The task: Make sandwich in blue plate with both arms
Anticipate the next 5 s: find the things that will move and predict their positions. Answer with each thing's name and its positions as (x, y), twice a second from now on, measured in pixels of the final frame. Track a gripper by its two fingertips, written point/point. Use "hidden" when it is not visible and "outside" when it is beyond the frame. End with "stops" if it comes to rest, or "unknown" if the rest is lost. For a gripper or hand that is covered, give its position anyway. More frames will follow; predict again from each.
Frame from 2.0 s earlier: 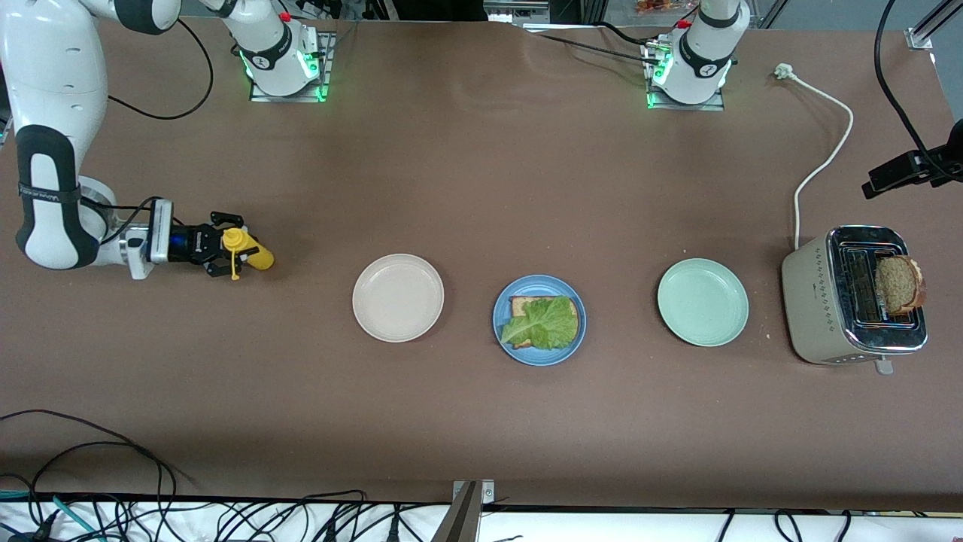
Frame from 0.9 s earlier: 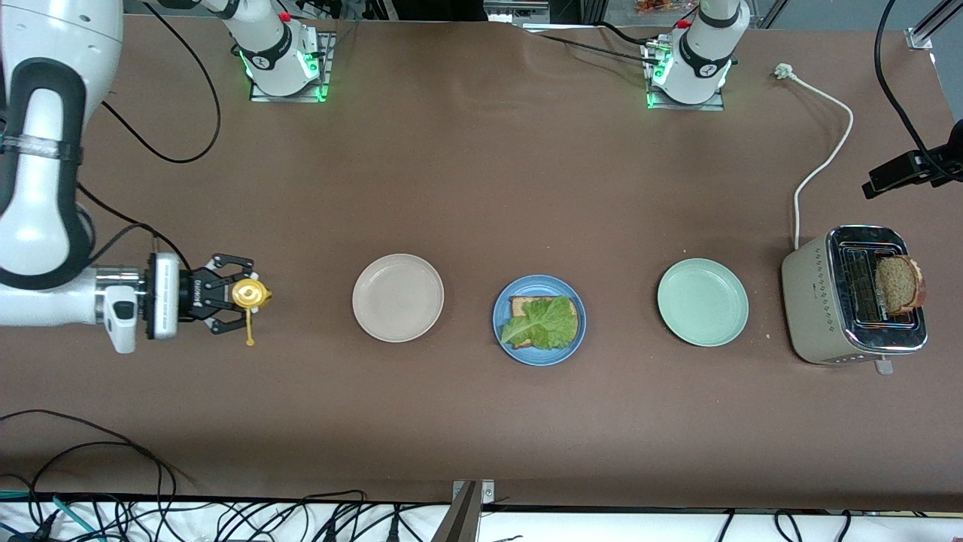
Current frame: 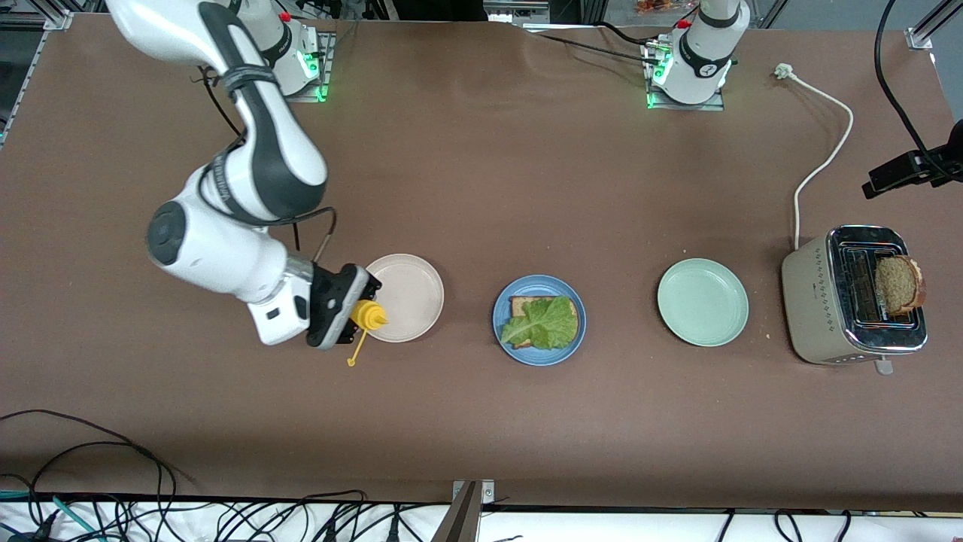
yellow mustard bottle: (361, 312) (391, 301) (430, 283) (440, 286) (449, 290) (462, 289) (470, 288) (471, 289) (453, 282) (384, 269) (284, 264)
robot's left gripper: (866, 193)/(927, 182) (866, 193)/(927, 182) (866, 193)/(927, 182) (866, 193)/(927, 182) (866, 193)/(927, 182) (866, 193)/(927, 182) (866, 193)/(927, 182) (865, 193)/(926, 182) (865, 193)/(926, 182) (869, 194)/(929, 183) (888, 207)/(944, 192)
robot's right gripper: (373, 321)/(376, 316) (406, 313)/(408, 309) (439, 300)/(441, 296) (451, 299)/(452, 296) (454, 308)/(455, 305) (469, 307)/(470, 304) (475, 305)/(475, 303) (477, 308)/(478, 306) (473, 301)/(475, 299) (387, 294)/(390, 290) (292, 278)/(294, 273)

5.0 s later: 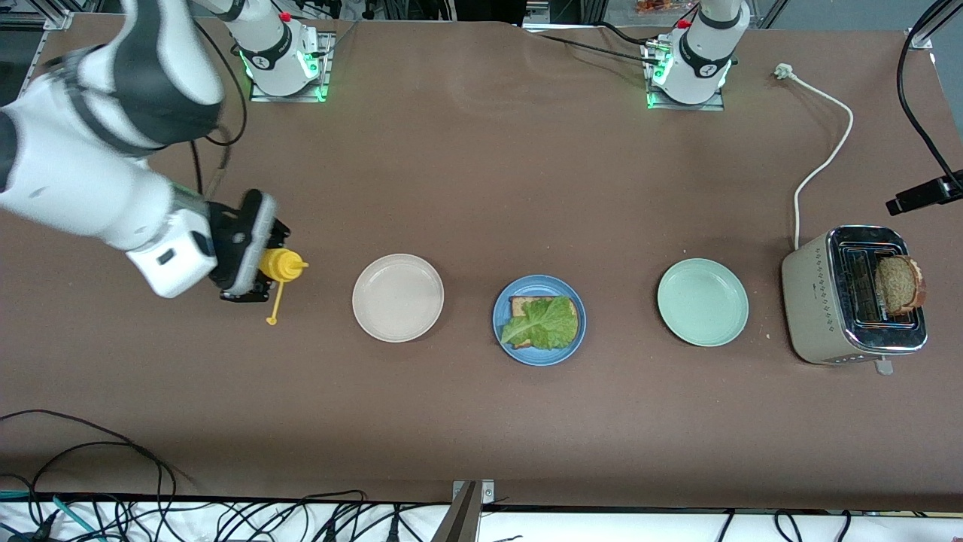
yellow mustard bottle: (275, 263) (253, 258) (261, 260) (264, 262) stops
toasted bread slice: (894, 285) (894, 285) (894, 285) (894, 285) (894, 285) (894, 285) (895, 285) (895, 285) (904, 275) (917, 243) (911, 236)
robot's left gripper: (890, 209)/(946, 194) (896, 225)/(950, 215) (893, 239)/(943, 231) (896, 252)/(949, 250) (902, 267)/(955, 268) (897, 271)/(946, 273) (906, 273)/(923, 274) (911, 274)/(916, 274) (927, 262)/(932, 263) (953, 222)/(958, 223) (943, 217)/(948, 218)
robot's right gripper: (287, 277)/(289, 271) (270, 267)/(270, 261) (282, 258)/(281, 253) (276, 256)/(275, 251) (282, 259)/(282, 255) (281, 261)/(281, 255) (278, 274)/(275, 246) (248, 278)/(246, 238) (207, 280)/(205, 238) (175, 287)/(173, 239) (162, 261)/(171, 215)

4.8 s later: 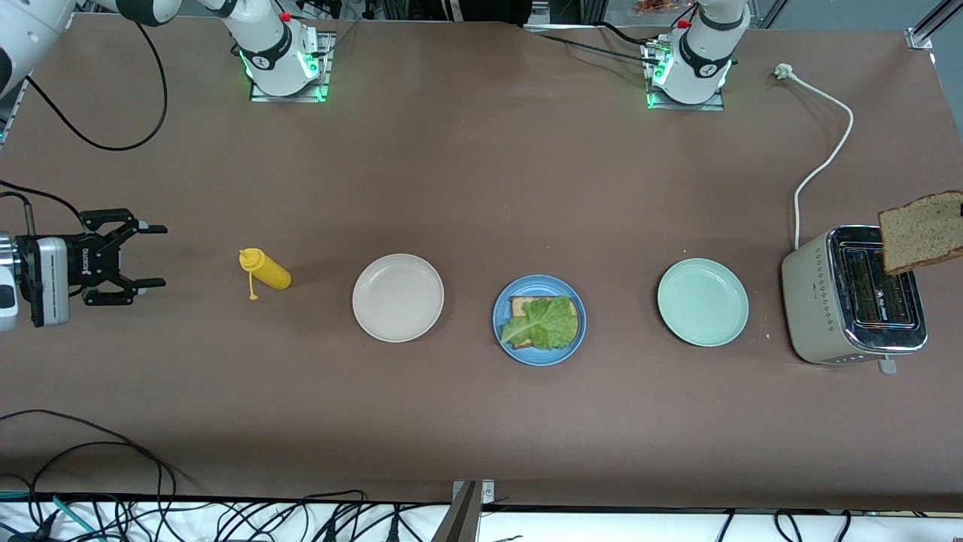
toasted bread slice: (925, 232) (894, 241) (858, 247) (782, 259) (680, 275) (600, 288) (561, 303) (542, 315) (535, 317) (534, 318) (544, 320)
robot's left gripper: outside (926, 221)/(931, 222) (885, 229)/(890, 230) (817, 242)/(820, 243) (707, 264)/(710, 265) (628, 276)/(630, 277) (576, 292)/(578, 293) (565, 303)/(567, 303) (557, 304)/(559, 304) (559, 307)/(561, 308) (570, 313)/(576, 314)
robot's right gripper: (166, 280)/(168, 231) (163, 230)/(188, 188) (137, 225)/(194, 199) (111, 229)/(175, 219) (83, 206)/(148, 202) (76, 205)/(139, 203) (54, 202)/(115, 203) (48, 201)/(110, 202) (43, 200)/(105, 201) (38, 196)/(99, 198) (36, 195)/(98, 197)

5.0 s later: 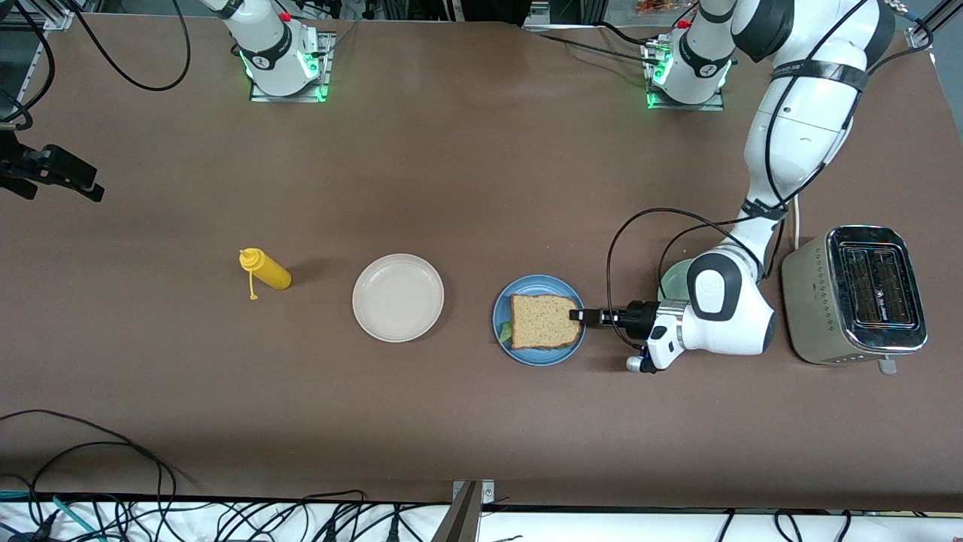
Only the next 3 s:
robot's left gripper: (570, 314)/(578, 315) (573, 322)/(594, 325) (593, 328)/(613, 331) (627, 299)/(660, 303) (696, 266)/(743, 276) (778, 241)/(836, 247) (837, 184)/(898, 181)
robot's right gripper: (36, 195)/(98, 197) (36, 195)/(97, 197) (35, 195)/(97, 197) (16, 192)/(77, 196) stops

